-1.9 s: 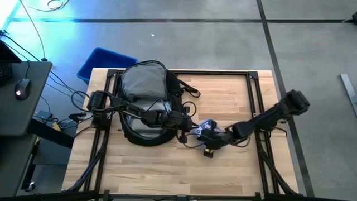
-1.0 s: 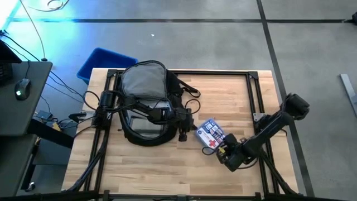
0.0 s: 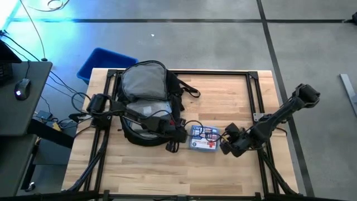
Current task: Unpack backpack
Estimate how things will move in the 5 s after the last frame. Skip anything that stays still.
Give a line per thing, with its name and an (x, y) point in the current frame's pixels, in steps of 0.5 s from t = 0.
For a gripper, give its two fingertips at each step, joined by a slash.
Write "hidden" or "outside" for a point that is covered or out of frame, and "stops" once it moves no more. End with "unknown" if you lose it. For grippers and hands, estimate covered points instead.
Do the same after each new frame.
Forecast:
blue first aid kit: (204, 138) (205, 138) (205, 137) (206, 137) (207, 136) (204, 131) (197, 131) (191, 134) (178, 127) (160, 114) (155, 109)
black backpack with grey lining: (150, 104) (150, 104) (150, 104) (150, 104) (150, 104) (150, 104) (150, 104) (150, 104) (156, 106) (161, 106) (159, 102)
robot's left gripper: (185, 136)/(185, 136) (191, 135)/(191, 135) (192, 134)/(192, 134) (191, 133)/(191, 133) (194, 132)/(194, 132) (183, 119)/(183, 119) (148, 98)/(148, 101) (137, 88)/(138, 95) (150, 85)/(150, 85) (157, 81)/(157, 81) (153, 86)/(153, 86)
robot's right gripper: (221, 143)/(226, 139) (214, 140)/(218, 139) (212, 141)/(216, 140) (212, 138)/(217, 138) (210, 138)/(213, 137) (209, 134)/(209, 133) (200, 131)/(200, 128) (197, 137)/(196, 134) (185, 132)/(185, 129) (163, 114)/(164, 113) (159, 109)/(165, 102)

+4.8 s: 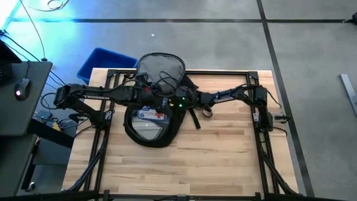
blue first aid kit: (154, 109) (158, 110) (158, 110) (160, 107) (164, 102) (164, 101) (164, 100) (164, 101) (163, 103) (162, 105) (161, 110)
robot's left gripper: (156, 84)/(156, 84) (151, 85)/(151, 85) (151, 84)/(151, 84) (151, 78)/(151, 78) (153, 75)/(153, 75) (156, 81)/(156, 81) (149, 81)/(149, 81) (151, 82)/(151, 82) (154, 79)/(154, 79) (155, 79)/(155, 79) (161, 84)/(161, 84)
robot's right gripper: (158, 109)/(162, 105) (163, 112)/(169, 103) (165, 115)/(170, 104) (166, 108)/(171, 101) (169, 103)/(175, 97) (167, 102)/(174, 94) (172, 104)/(176, 93) (172, 105)/(175, 95) (168, 103)/(169, 99) (173, 97)/(173, 97) (158, 114)/(158, 114)

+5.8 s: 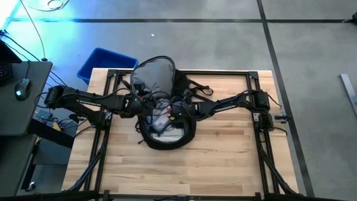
blue first aid kit: (160, 117) (159, 118) (159, 120) (161, 119) (166, 120) (170, 123) (173, 124) (174, 124) (183, 127) (197, 131) (199, 133)
black backpack with grey lining: (164, 103) (166, 107) (167, 112) (165, 107) (167, 109) (170, 115) (172, 119) (173, 119) (183, 120) (197, 123) (200, 125)
robot's left gripper: (153, 92)/(153, 92) (152, 92)/(152, 92) (158, 95)/(158, 95) (155, 106)/(155, 106) (157, 111)/(158, 112) (156, 122)/(157, 129) (139, 101)/(142, 106) (121, 114)/(123, 117) (145, 97)/(147, 100) (167, 101)/(168, 103) (158, 105)/(160, 108)
robot's right gripper: (173, 100)/(173, 100) (162, 127)/(162, 127) (156, 131)/(156, 131) (162, 112)/(162, 112) (173, 110)/(173, 110) (185, 128)/(185, 128) (188, 135)/(188, 135) (183, 143)/(183, 143) (183, 143)/(183, 143) (194, 117)/(194, 117) (201, 115)/(201, 115)

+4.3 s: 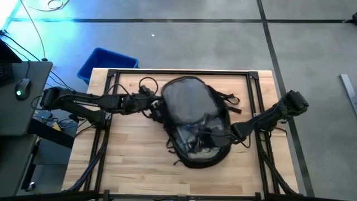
black backpack with grey lining: (195, 122) (200, 125) (200, 125) (196, 128) (193, 121) (190, 114) (183, 110) (175, 108) (175, 108) (174, 109) (176, 114)
robot's left gripper: (162, 98)/(164, 101) (166, 105)/(167, 108) (171, 105)/(172, 107) (187, 103)/(187, 105) (183, 134)/(183, 134) (175, 125)/(175, 125) (156, 104)/(156, 105) (148, 102)/(148, 103) (154, 110)/(154, 111) (156, 113)/(156, 113) (181, 115)/(181, 116)
robot's right gripper: (185, 128)/(185, 128) (205, 111)/(205, 111) (193, 121)/(193, 121) (189, 119)/(189, 119) (188, 106)/(188, 106) (198, 110)/(198, 110) (200, 145)/(200, 145) (211, 117)/(211, 117) (200, 112)/(201, 107) (195, 108)/(196, 105) (199, 116)/(199, 116)

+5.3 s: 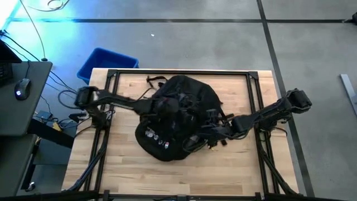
black backpack with grey lining: (178, 118) (180, 117) (180, 115) (178, 111) (176, 109) (176, 113) (173, 109) (170, 106) stops
robot's left gripper: (194, 111)/(193, 115) (204, 108)/(201, 112) (198, 102)/(198, 102) (186, 81)/(186, 81) (190, 94)/(190, 94) (192, 99)/(192, 99) (191, 96)/(191, 96) (178, 81)/(178, 81) (180, 82)/(180, 82) (182, 89)/(182, 89) (181, 86)/(181, 86)
robot's right gripper: (200, 126)/(200, 126) (201, 127)/(201, 127) (205, 130)/(205, 130) (205, 148)/(205, 148) (213, 124)/(213, 122) (203, 117)/(204, 110) (201, 115)/(201, 114) (203, 133)/(203, 133) (205, 125)/(205, 124) (200, 119)/(202, 113) (199, 124)/(199, 124)

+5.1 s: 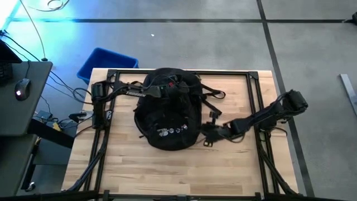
black backpack with grey lining: (169, 109) (163, 119) (158, 128) (157, 131) (168, 115) (169, 112) (169, 113) (168, 116) (168, 115) (168, 112) (167, 111)
robot's left gripper: (182, 86)/(182, 86) (186, 85)/(186, 85) (175, 111)/(175, 111) (169, 101)/(169, 102) (184, 84)/(184, 84) (181, 83)/(181, 90) (179, 139)/(178, 145) (187, 166)/(189, 172) (187, 155)/(190, 162) (186, 147)/(190, 152) (184, 155)/(184, 155)
robot's right gripper: (199, 129)/(199, 128) (192, 141)/(192, 141) (189, 144)/(189, 144) (194, 152)/(194, 152) (193, 150)/(193, 150) (194, 147)/(194, 147) (190, 149)/(190, 149) (187, 153)/(187, 153) (184, 156)/(184, 156) (184, 160)/(184, 156) (188, 166)/(188, 160)

